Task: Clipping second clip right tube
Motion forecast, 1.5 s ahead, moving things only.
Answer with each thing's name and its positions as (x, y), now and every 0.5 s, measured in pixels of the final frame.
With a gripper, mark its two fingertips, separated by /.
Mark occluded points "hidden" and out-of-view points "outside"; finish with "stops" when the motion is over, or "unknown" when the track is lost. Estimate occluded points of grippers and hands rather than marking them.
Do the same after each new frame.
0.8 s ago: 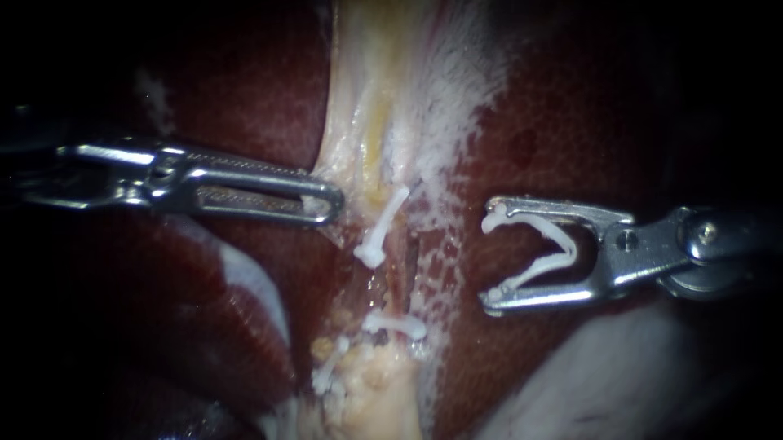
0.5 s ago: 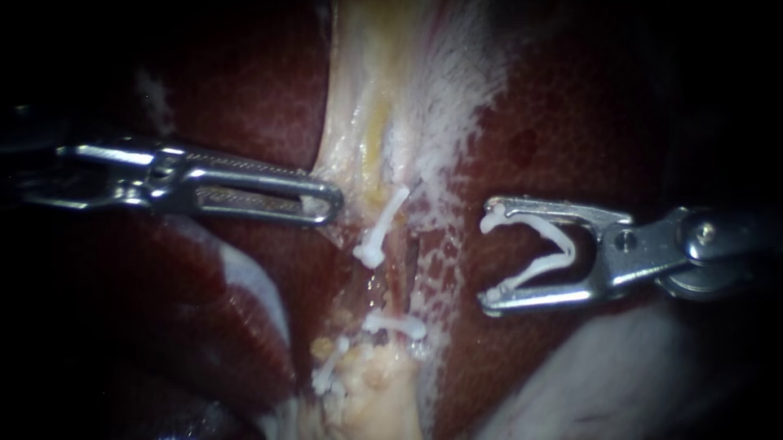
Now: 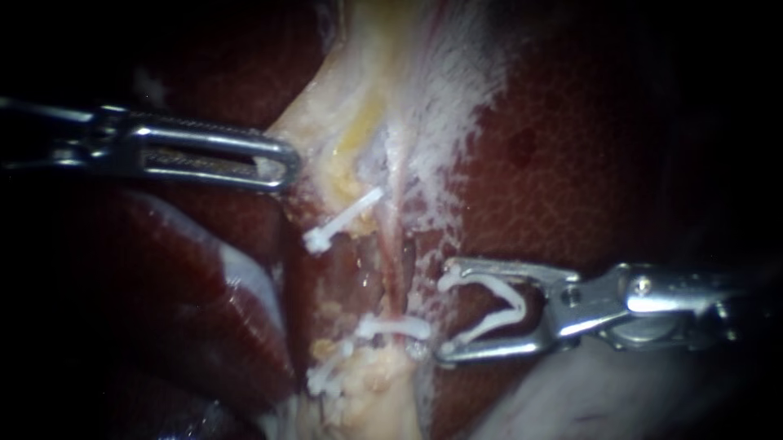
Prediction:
white surgical clip: (485, 312) (431, 313) (399, 324) (380, 341)
clipped gallbladder tissue: (355, 137) (341, 139) stops
closed white surgical clip: (344, 221) (319, 223) (310, 224) (312, 225)
left gripper: (297, 167)/(291, 161) (270, 165)/(264, 160) (260, 164)/(254, 160) (262, 165)/(256, 160)
right gripper: (444, 266)/(438, 358) (403, 273)/(385, 357) (373, 287)/(351, 367) (350, 304)/(332, 383)

